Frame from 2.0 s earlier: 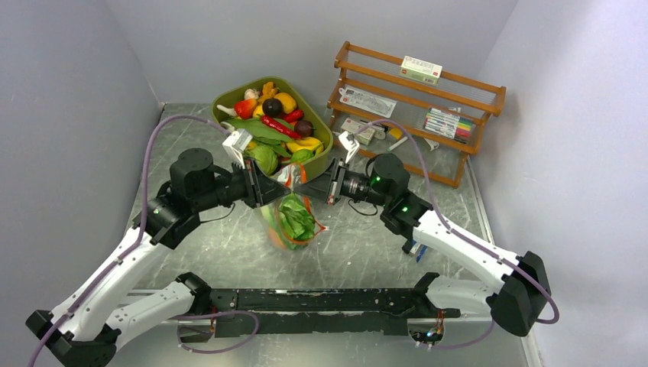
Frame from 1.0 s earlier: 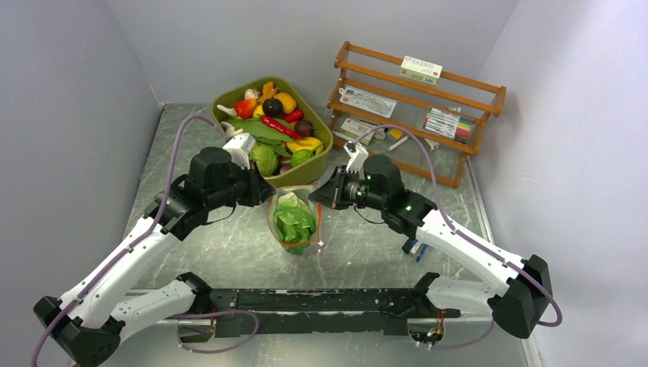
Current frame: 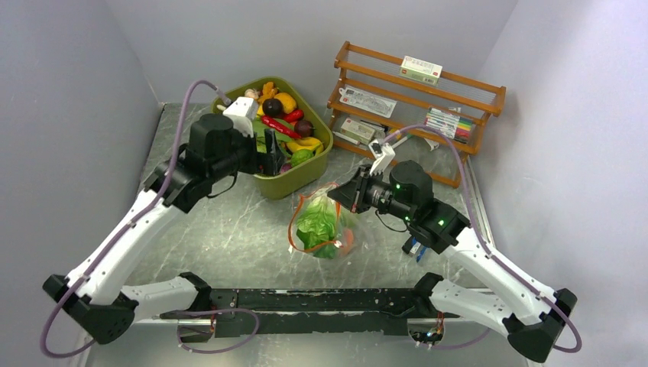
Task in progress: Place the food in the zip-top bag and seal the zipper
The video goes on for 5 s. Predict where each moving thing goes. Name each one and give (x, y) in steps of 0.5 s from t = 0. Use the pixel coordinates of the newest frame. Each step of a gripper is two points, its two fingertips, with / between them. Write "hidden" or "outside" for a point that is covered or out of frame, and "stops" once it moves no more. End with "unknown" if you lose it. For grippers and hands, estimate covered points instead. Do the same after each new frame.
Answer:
green lettuce: (319, 227) (327, 229) (326, 231) (330, 230) (332, 232) (331, 233) (331, 232) (328, 234) (324, 228) stops
dark purple round fruit: (272, 106) (272, 106) (272, 106) (272, 106) (272, 106) (272, 106) (271, 101) (275, 128) (273, 180) (288, 194) (315, 202)
robot's left gripper: (254, 150)/(285, 157) (254, 115)/(279, 121) (254, 103)/(282, 109) (261, 103)/(285, 110) (266, 105)/(286, 111) (268, 107)/(286, 112) (266, 99)/(282, 102) (267, 126)/(281, 130) (266, 177)/(275, 183) (283, 189)/(289, 196) (312, 198)/(322, 204)
robot's right gripper: (329, 192)/(330, 192) (336, 195)/(337, 195) (338, 196)/(338, 196) (341, 197)/(342, 197) (343, 199)/(344, 199) (343, 199)/(344, 199) (343, 200)/(344, 199) (342, 199)/(342, 199) (339, 194)/(340, 195) (341, 190)/(342, 190) (342, 189)/(343, 190)

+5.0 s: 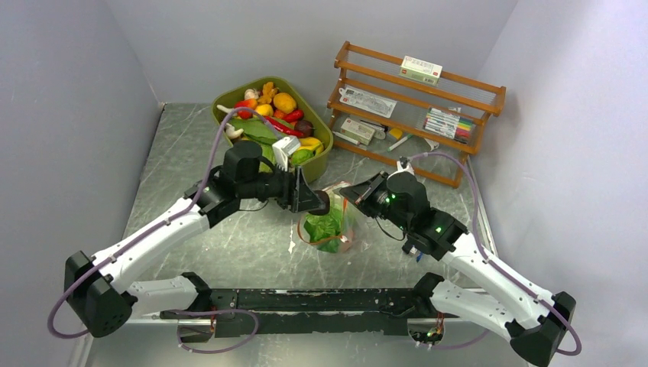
green lettuce: (324, 223) (320, 224) (314, 225) (309, 231) (309, 233) (311, 232) (311, 232) (311, 231) (315, 229) (317, 228) (320, 230)
dark purple round fruit: (318, 203) (325, 214) (321, 216) (319, 215) (318, 215) (320, 214) (321, 212) (323, 209) (327, 207) (330, 207) (334, 208)
peach: (343, 240) (342, 239) (339, 237) (328, 249) (331, 247) (337, 243) (335, 244) (332, 246) (339, 242) (341, 241) (343, 247)
robot's left gripper: (315, 199)/(324, 205) (320, 209)/(333, 217) (315, 210)/(330, 218) (308, 203)/(330, 213) (307, 199)/(325, 207) (312, 207)/(316, 209) (319, 210)/(326, 214) (293, 173)/(320, 185) (250, 140)/(278, 145) (248, 109)/(269, 117) (236, 100)/(255, 112)
robot's right gripper: (342, 189)/(343, 190) (333, 193)/(334, 193) (328, 201)/(328, 201) (328, 200)/(328, 200) (326, 199)/(327, 199) (325, 198)/(326, 198) (326, 199)/(326, 199) (329, 197)/(329, 197) (331, 198)/(331, 198) (332, 199)/(333, 199) (338, 197)/(339, 197)

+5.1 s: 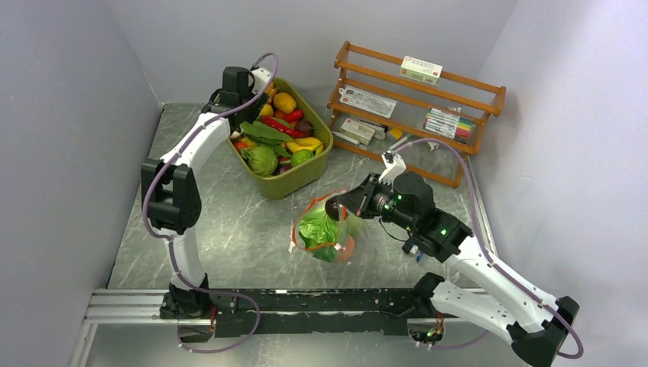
clear zip-top bag with orange zipper: (327, 228) (328, 225) (329, 224) (337, 227) (335, 225) (327, 223) (316, 217) (305, 217) (307, 217) (311, 216) (315, 215)
green lettuce: (321, 230) (320, 227) (323, 227) (329, 230) (325, 226) (317, 224) (305, 218) (298, 220) (300, 224) (305, 223) (308, 221)
dark purple round fruit: (335, 208) (333, 206) (336, 206) (343, 208) (340, 205) (331, 203) (320, 198) stops
red-orange pear: hidden hidden hidden hidden hidden hidden (264, 164) (273, 192) (289, 210) (303, 222) (308, 221)
peach: (343, 248) (346, 242) (346, 241) (350, 245) (349, 243) (345, 241) (331, 236) (320, 236) (324, 234) (331, 228) (338, 221)
robot's left gripper: (233, 98)/(251, 111) (237, 100)/(255, 113) (238, 100)/(256, 113) (241, 103)/(254, 112) (238, 91)/(253, 98) (242, 118)/(258, 123) (259, 155)/(268, 164) (268, 181)/(274, 187) (286, 208)/(293, 212) (300, 221)/(310, 225) (302, 218)/(314, 222)
robot's right gripper: (338, 197)/(339, 197) (336, 197)/(337, 197) (339, 197)/(340, 197) (347, 197)/(348, 197) (343, 195)/(344, 196) (332, 194)/(333, 194) (322, 186)/(323, 187) (311, 186)/(312, 187) (316, 190)/(316, 190) (315, 190)/(316, 191) (308, 198)/(309, 198)

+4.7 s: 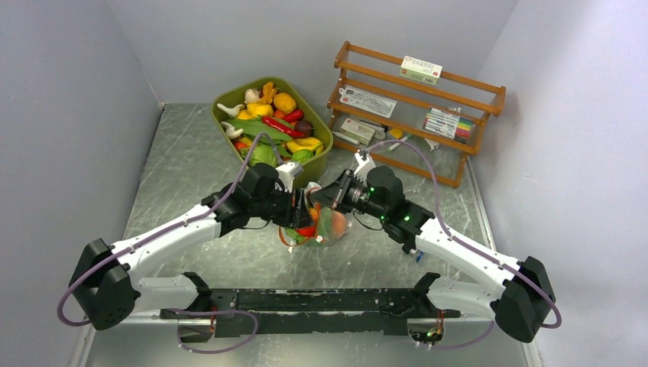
clear zip-top bag with orange zipper: (314, 216) (316, 214) (313, 216) (303, 227) (302, 229) (305, 229) (313, 231) (311, 232) (308, 228) (318, 223) (326, 223)
green lettuce: (307, 222) (309, 220) (306, 223) (295, 235) (294, 237) (299, 238) (308, 240) (305, 240) (304, 236) (314, 230) (322, 228)
dark purple round fruit: (314, 199) (315, 198) (314, 199) (309, 205) (308, 207) (308, 208) (308, 212) (308, 212) (313, 209) (325, 203) (335, 203)
red-orange pear: (307, 223) (309, 220) (308, 218) (303, 217) (301, 222) (302, 230) (306, 242) (285, 279) (253, 284) (238, 258) (222, 249)
peach: (336, 224) (340, 219) (336, 223) (321, 245) (320, 246) (326, 239) (333, 231) (332, 234) (327, 244) (336, 238) (346, 237)
robot's left gripper: (301, 219)/(313, 223) (303, 215)/(315, 219) (302, 211)/(320, 216) (292, 205)/(313, 212) (284, 196)/(302, 206) (273, 214)/(291, 224) (281, 225)/(298, 234) (297, 220)/(299, 222) (278, 201)/(298, 208) (244, 217)/(276, 215) (226, 244)/(258, 233)
robot's right gripper: (310, 196)/(311, 196) (308, 195)/(308, 195) (308, 193)/(308, 194) (307, 192)/(308, 192) (309, 195)/(309, 196) (304, 204)/(305, 204) (307, 215)/(308, 215) (304, 214)/(305, 214) (306, 200)/(307, 200) (327, 190)/(328, 190) (334, 195)/(335, 195)

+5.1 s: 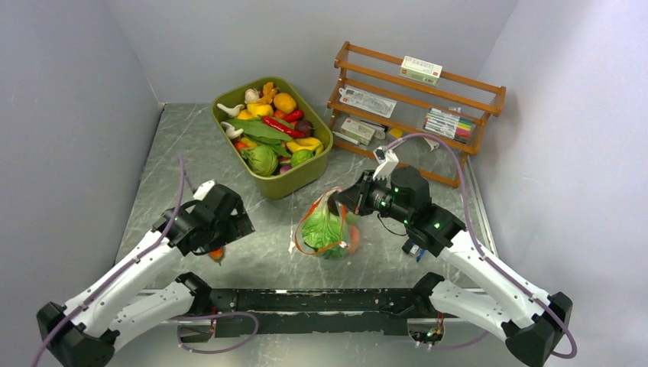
clear zip-top bag with orange zipper: (327, 224) (328, 227) (333, 226) (334, 225) (334, 225) (334, 225) (333, 226) (332, 227) (320, 229) (300, 230) (295, 228)
green lettuce: (323, 229) (326, 233) (328, 230) (329, 229) (329, 229) (328, 229) (327, 230) (326, 231) (315, 233) (296, 236) (294, 236)
dark purple round fruit: (336, 204) (335, 206) (338, 205) (338, 204) (338, 203) (337, 203) (336, 204) (335, 204) (323, 207) (303, 209) (298, 207)
red-orange pear: (216, 250) (198, 260) (196, 268) (196, 267) (196, 262) (196, 257) (194, 251) (191, 246) (196, 216) (218, 180) (252, 185)
peach: (348, 238) (345, 239) (353, 236) (353, 233) (353, 231) (353, 231) (353, 231) (353, 231) (343, 236) (329, 242) hidden
robot's left gripper: (219, 243)/(250, 229) (206, 250)/(231, 227) (195, 267)/(212, 238) (195, 273)/(206, 241) (196, 272)/(202, 244) (199, 269)/(204, 247) (195, 266)/(199, 246) (192, 261)/(196, 245) (183, 225)/(190, 208) (218, 181)/(228, 173) (251, 195)/(258, 195)
robot's right gripper: (336, 196)/(337, 196) (338, 196)/(339, 196) (338, 198)/(339, 198) (338, 197)/(339, 197) (339, 197)/(340, 197) (338, 197)/(339, 196) (338, 197)/(339, 196) (337, 197)/(338, 197) (326, 201)/(326, 201) (303, 196)/(304, 196) (304, 200)/(305, 201)

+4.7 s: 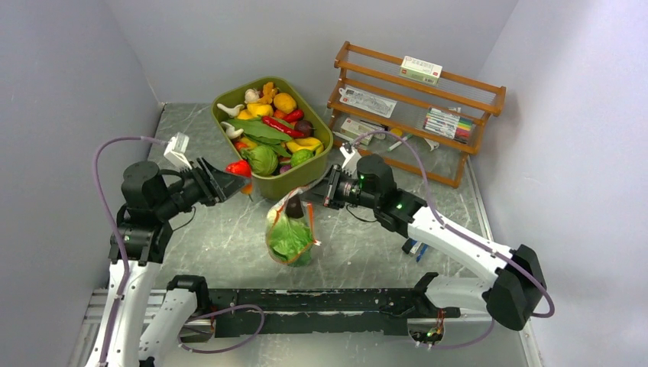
clear zip-top bag with orange zipper: (292, 229) (298, 227) (301, 224) (303, 222) (302, 221) (303, 221) (303, 219) (304, 217) stops
green lettuce: (290, 235) (299, 236) (302, 234) (302, 232) (300, 232) (301, 232) (302, 227) (303, 223) stops
dark purple round fruit: (295, 208) (301, 206) (304, 203) (306, 201) (309, 203) (313, 206) (316, 206) (319, 205) (323, 204) stops
red-orange pear: (240, 175) (263, 195) (286, 207) (300, 216) (302, 217) (306, 217) (307, 216) (311, 213) stops
robot's left gripper: (240, 181)/(249, 179) (264, 199)/(271, 201) (298, 217)/(306, 220) (290, 219)/(303, 219) (291, 214)/(309, 216) (277, 207)/(294, 210) (276, 215)/(291, 219) (283, 209)/(285, 209) (284, 200)/(286, 200) stops
robot's right gripper: (301, 196)/(302, 197) (305, 197)/(306, 197) (306, 193)/(307, 193) (310, 191)/(311, 192) (308, 193)/(309, 193) (308, 192)/(308, 193) (308, 191)/(308, 191) (308, 191)/(318, 188) (330, 229)/(338, 215) (325, 245)/(329, 225) (325, 239)/(330, 226)

